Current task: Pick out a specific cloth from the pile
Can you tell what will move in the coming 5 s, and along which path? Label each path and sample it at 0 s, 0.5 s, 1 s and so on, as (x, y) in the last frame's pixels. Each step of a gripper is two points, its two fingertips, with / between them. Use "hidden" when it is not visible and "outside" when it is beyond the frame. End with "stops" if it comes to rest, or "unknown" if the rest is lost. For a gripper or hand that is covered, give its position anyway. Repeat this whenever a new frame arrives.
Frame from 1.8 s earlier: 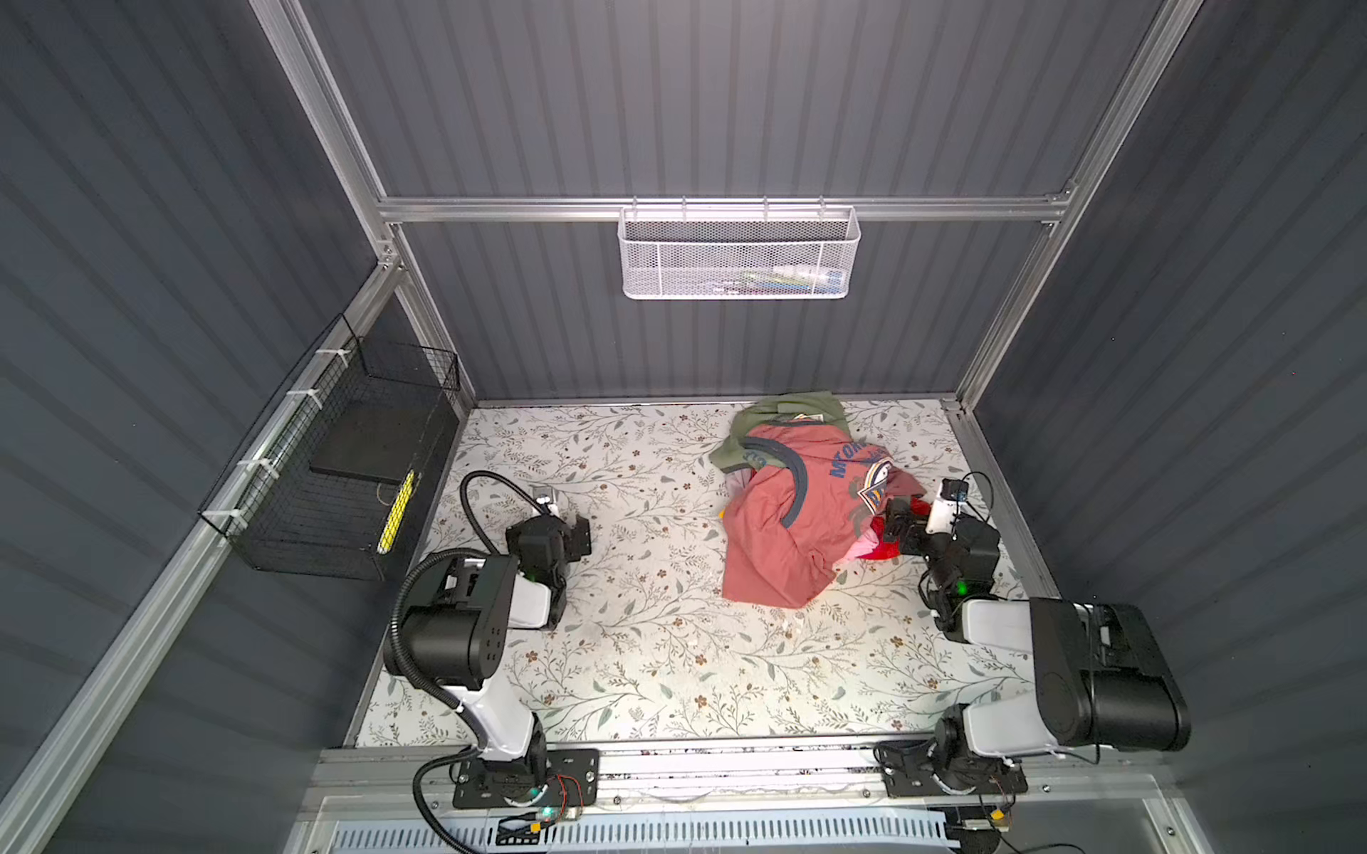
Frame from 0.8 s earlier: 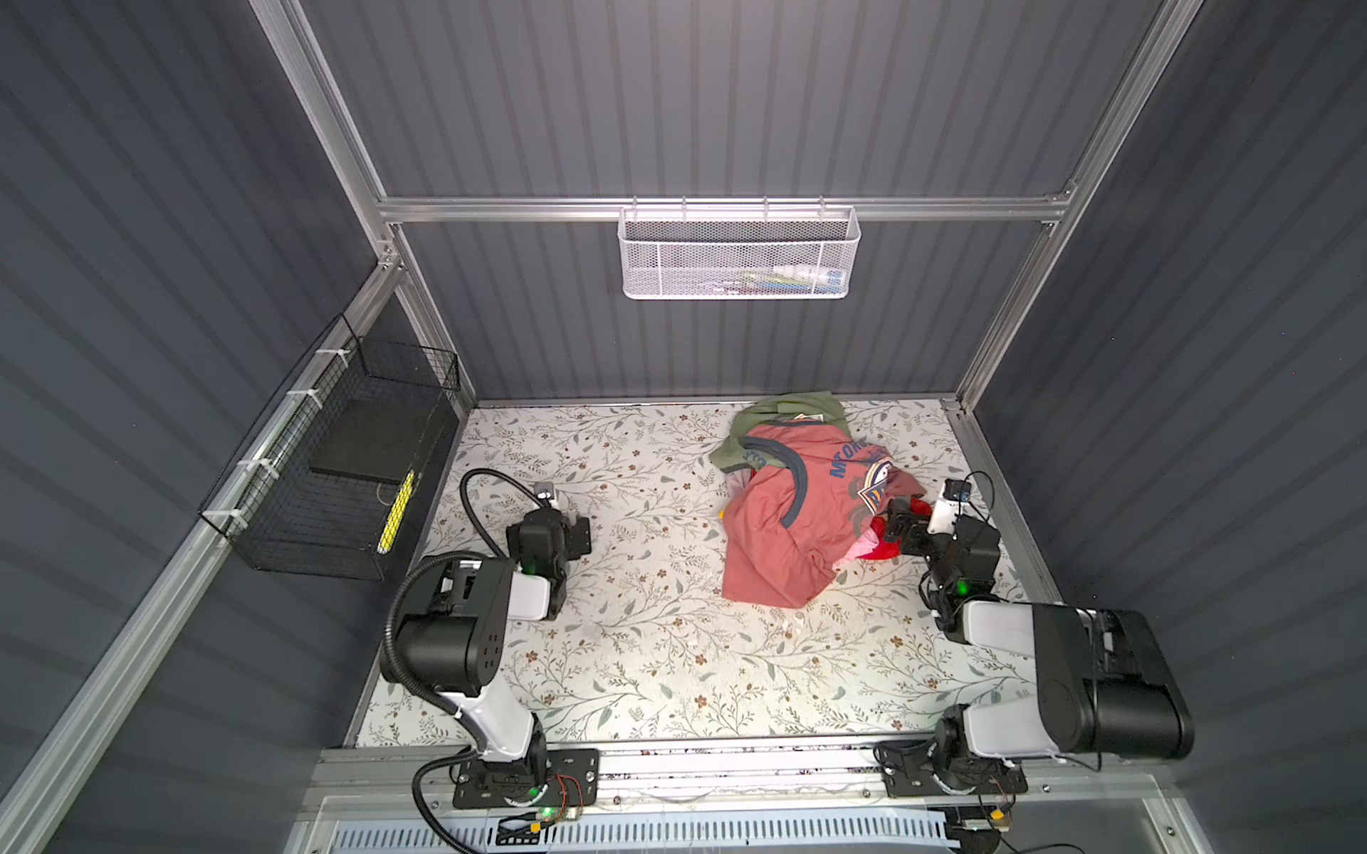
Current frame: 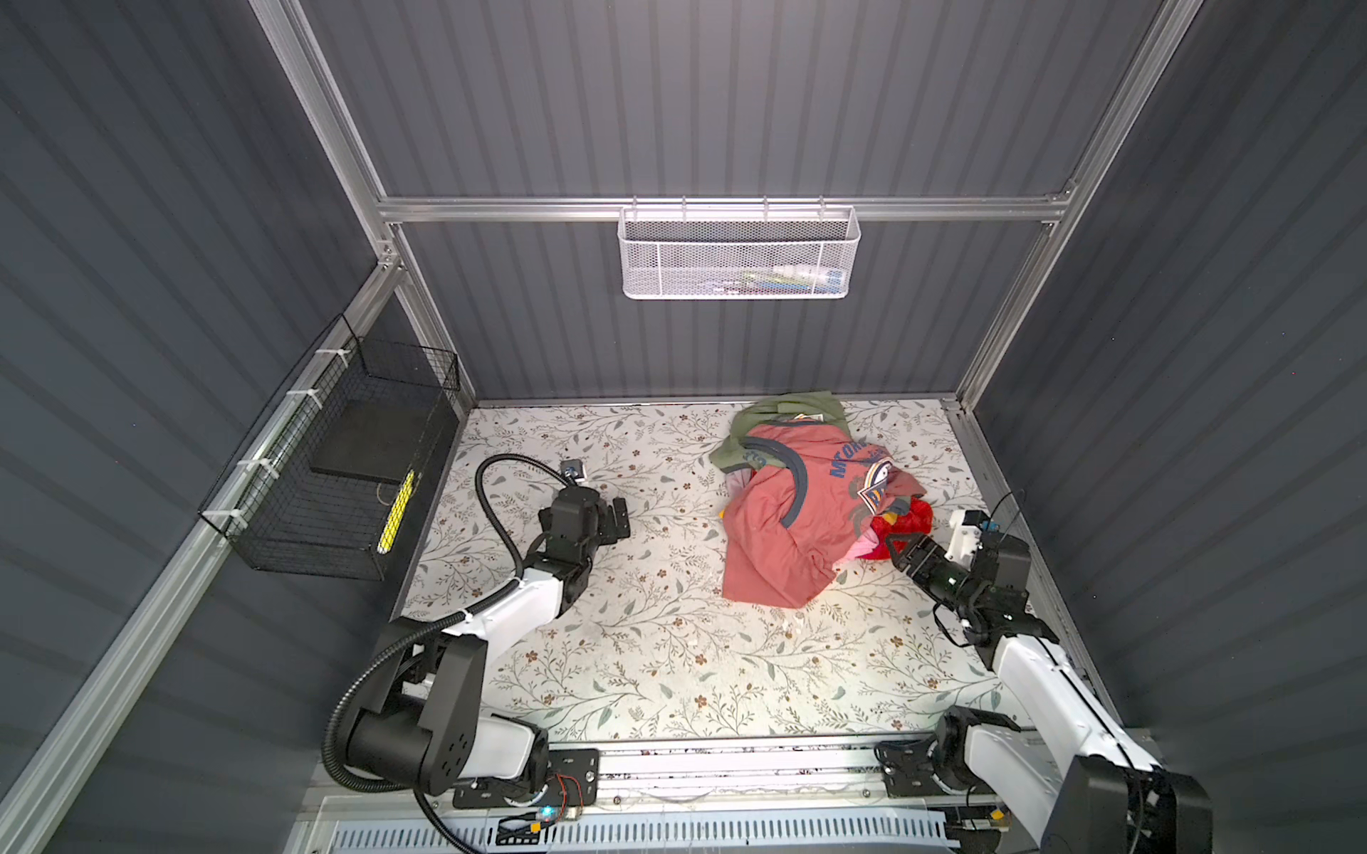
yellow shirt: (782, 487) (782, 487) (782, 487) (782, 487) (782, 487) (782, 487) hidden hidden (829, 442) (809, 456) (794, 468)
dusty red shirt with grey trim: (803, 508) (803, 508) (803, 508) (803, 508) (803, 508) (801, 511) (803, 515) (807, 510) (792, 496) (769, 491) (757, 492)
robot's left gripper: (567, 508)/(619, 502) (573, 512)/(624, 506) (572, 515)/(624, 510) (574, 516)/(626, 511) (573, 515)/(625, 510) (575, 516)/(626, 512) (576, 517)/(628, 514) (597, 506)/(648, 508) (606, 508)/(656, 512) (611, 510)/(661, 515) (619, 512)/(667, 518)
robot's right gripper: (886, 538)/(909, 559) (852, 539)/(866, 555) (844, 526)/(858, 541) (854, 528)/(868, 543) (852, 540)/(862, 550) (852, 531)/(853, 533) (861, 499)/(863, 500) (853, 465)/(855, 466) (851, 434)/(854, 435) (854, 442)/(856, 443) (804, 488)/(807, 488)

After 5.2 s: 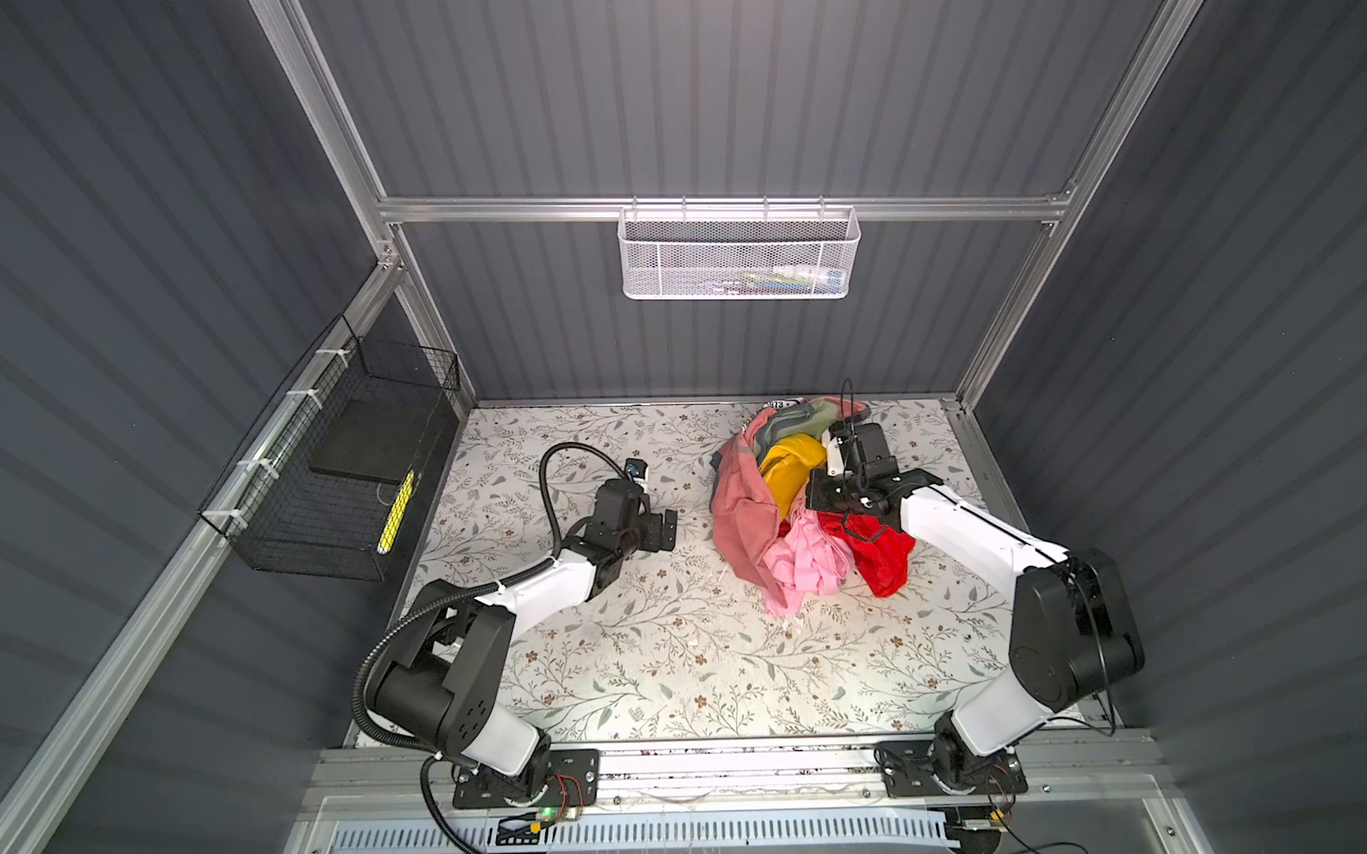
yellow shirt: (792, 470) (797, 470) (805, 472) (805, 476) (805, 478) (829, 469) (855, 447) (850, 419) (792, 480) (786, 487) (782, 485)
dusty red shirt with grey trim: (756, 493) (756, 493) (760, 500) (764, 500) (766, 501) (783, 520) (805, 514) (809, 500) (722, 519) (720, 515) (718, 505)
olive green shirt: (797, 429) (801, 431) (803, 431) (807, 437) (809, 438) (834, 443) (850, 435) (859, 414) (803, 446) (795, 450) (793, 450)
robot's left gripper: (627, 509)/(675, 517) (677, 441)/(725, 461) (778, 435)/(806, 469) (789, 440)/(812, 474) (812, 460)/(814, 462) (851, 439)/(852, 441) (881, 413)/(883, 416) (855, 372)/(856, 373) (790, 426)/(792, 427) (772, 447)/(778, 448) (715, 427)/(758, 441)
robot's right gripper: (806, 490)/(811, 491) (821, 506)/(865, 513) (842, 515)/(891, 524) (852, 519)/(901, 528) (855, 522)/(904, 530) (857, 521)/(906, 530) (857, 516)/(905, 524) (869, 508)/(918, 516) (868, 518)/(917, 525) stops

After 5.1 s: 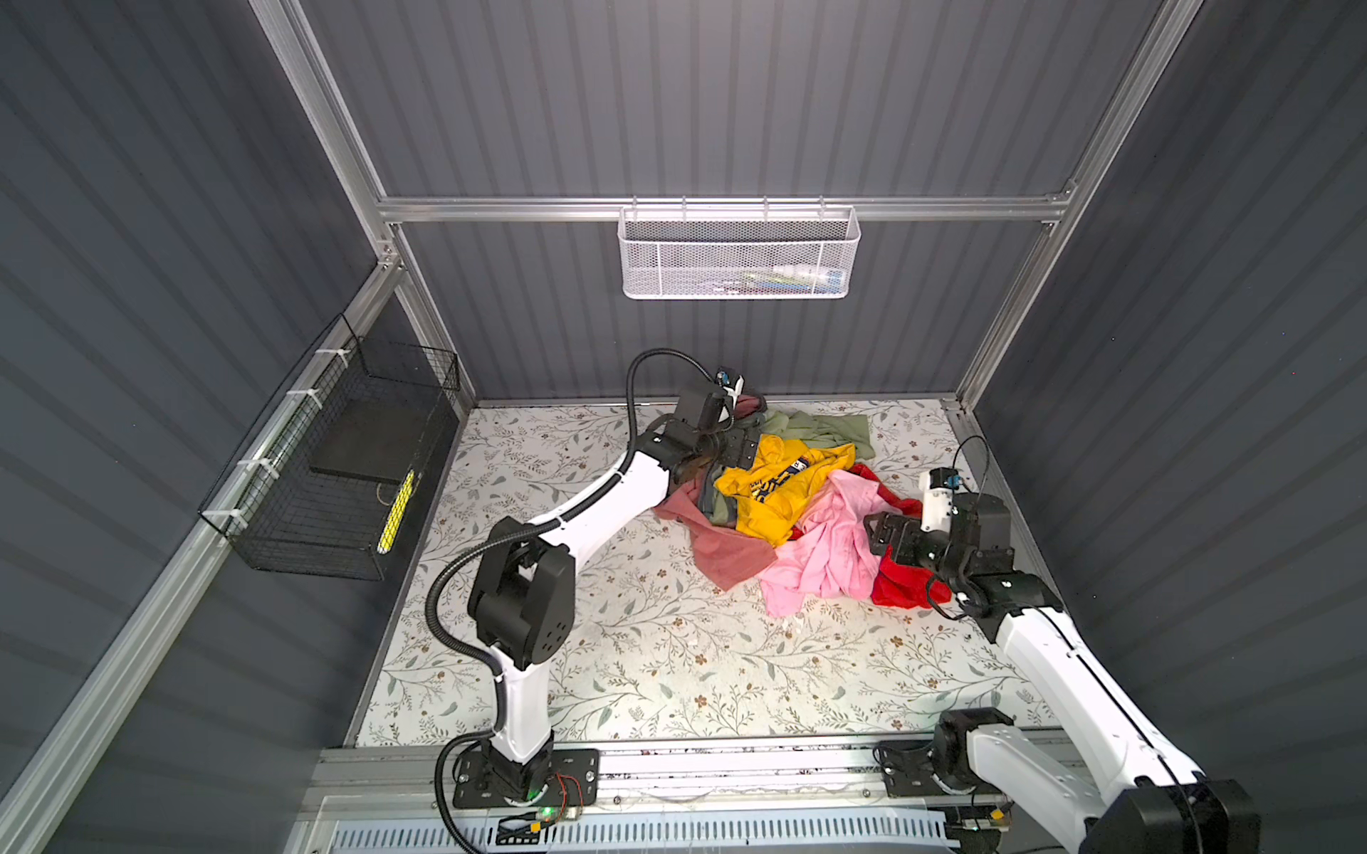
yellow shirt: (782, 485) (787, 487) (789, 489) (790, 491) (789, 486) (771, 469) (739, 441) (649, 444) (586, 448) (555, 456) (569, 480)
robot's left gripper: (710, 423)/(756, 438) (748, 466)/(789, 496) (768, 481)/(805, 511) (795, 489)/(800, 493) (805, 456)/(806, 457) (805, 403)/(807, 404) (746, 335)/(748, 336) (589, 289)/(591, 289) (490, 251)/(492, 251) (506, 260)/(508, 260) (553, 371)/(555, 371)

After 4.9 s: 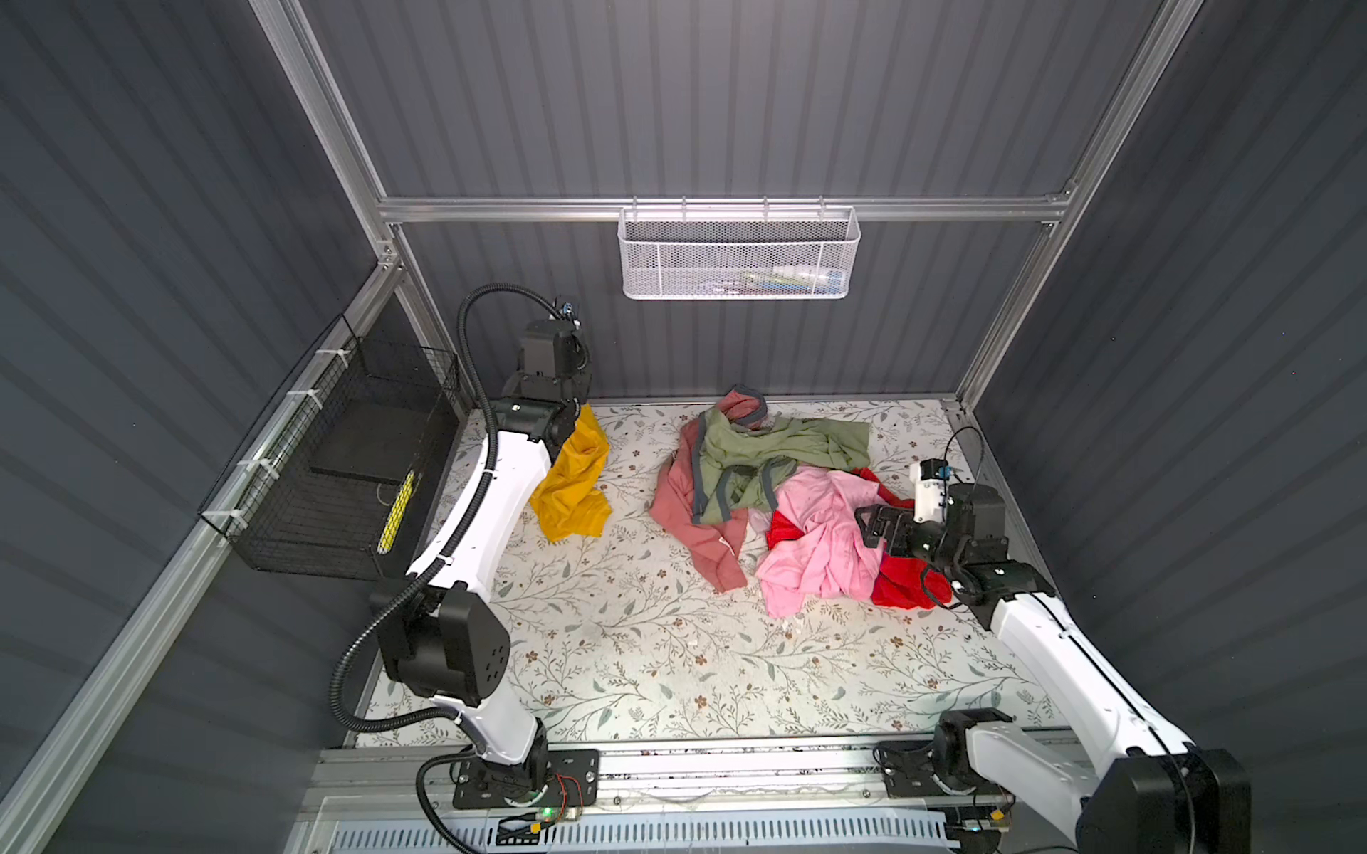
robot's left gripper: (550, 356)/(552, 356) (544, 435)/(545, 435) (526, 485)/(527, 484) (503, 504)/(547, 499) (520, 473)/(572, 478) (540, 464)/(587, 474) (562, 481)/(590, 485) (587, 476)/(593, 477) (590, 469)/(595, 471) (577, 466)/(599, 474) (548, 460)/(595, 467)
robot's right gripper: (856, 512)/(903, 518) (856, 512)/(903, 518) (859, 514)/(907, 519) (859, 515)/(908, 519) (860, 515)/(908, 520) (860, 519)/(908, 522) (859, 520)/(908, 523) (862, 522)/(911, 526) (865, 522)/(916, 525) (867, 520)/(919, 523) (879, 505)/(934, 507)

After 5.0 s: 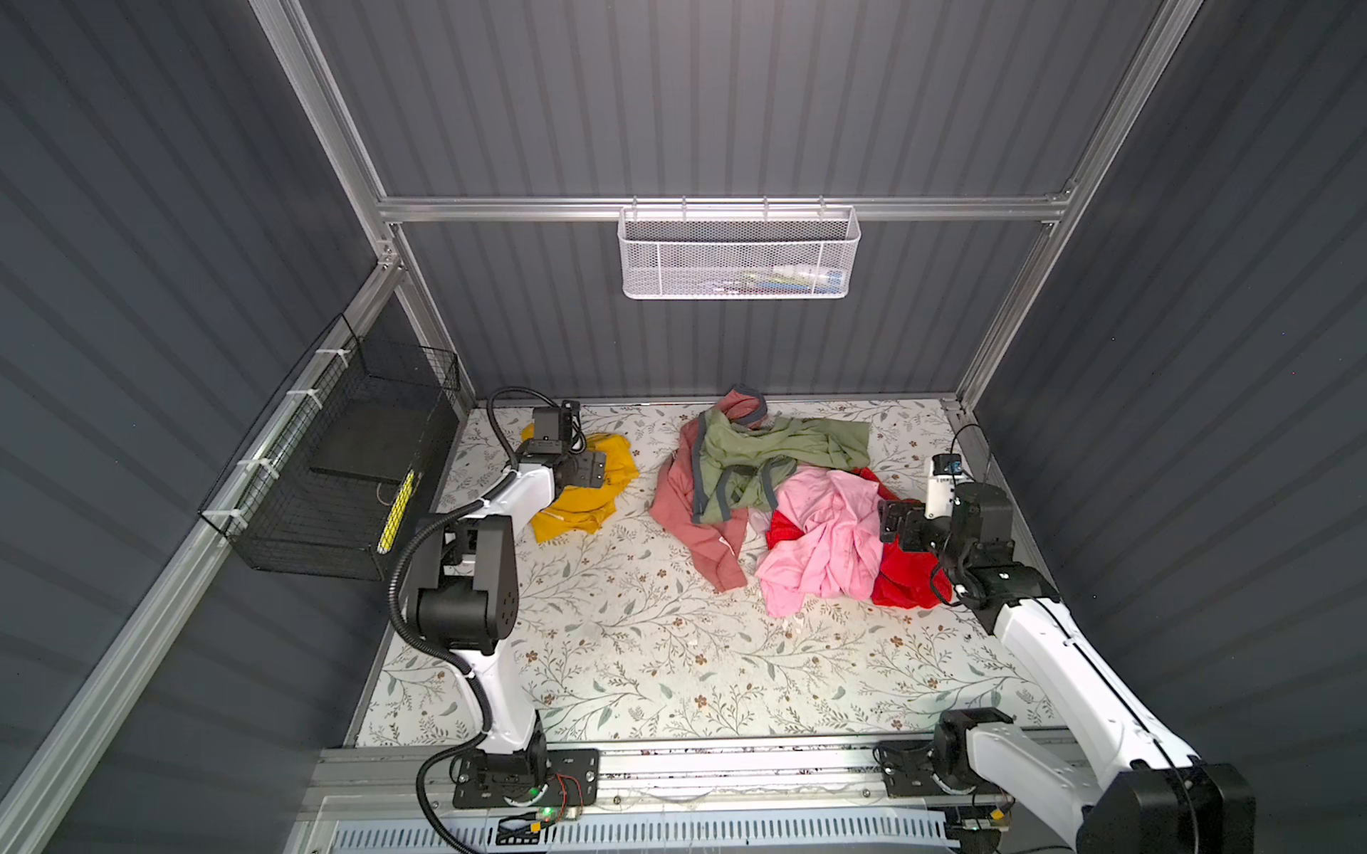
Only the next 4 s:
robot's left gripper: (546, 459)/(594, 465) (555, 464)/(608, 466) (538, 496)/(593, 491) (517, 508)/(573, 498) (518, 521)/(571, 513) (529, 512)/(579, 508) stops

